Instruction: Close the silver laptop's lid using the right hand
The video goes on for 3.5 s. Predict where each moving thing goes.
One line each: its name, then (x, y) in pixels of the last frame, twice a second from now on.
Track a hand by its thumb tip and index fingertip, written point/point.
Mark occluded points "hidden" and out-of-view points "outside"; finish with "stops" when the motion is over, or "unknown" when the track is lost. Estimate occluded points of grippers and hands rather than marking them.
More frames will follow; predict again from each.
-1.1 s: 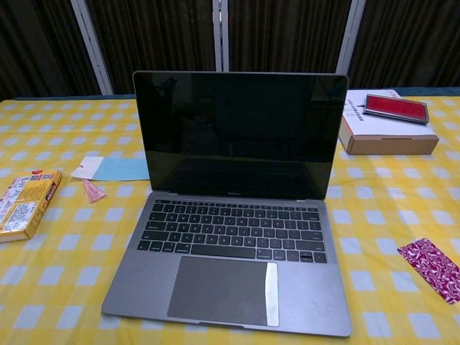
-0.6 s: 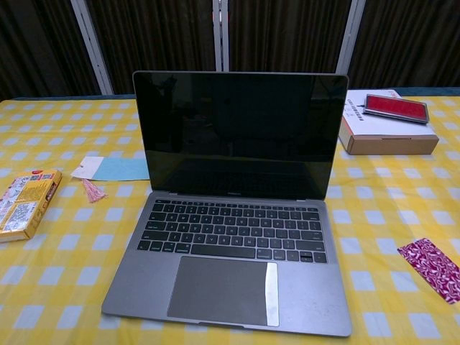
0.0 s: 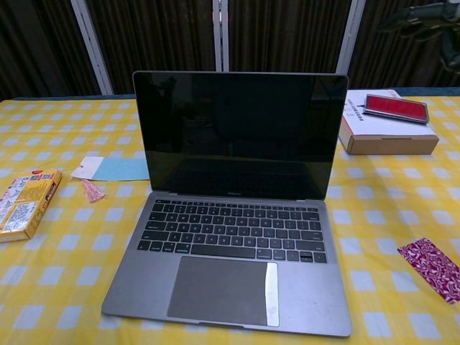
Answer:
silver laptop: (232, 204) (232, 204) (231, 205) (229, 214) (226, 248) (227, 264) stops
right robot hand: (445, 49)/(377, 29) (343, 55)/(297, 58) (323, 65)/(275, 77) (313, 78)/(257, 96) (313, 142)/(248, 165) (326, 223)/(264, 242) (329, 269)/(272, 282) (328, 277)/(272, 289)

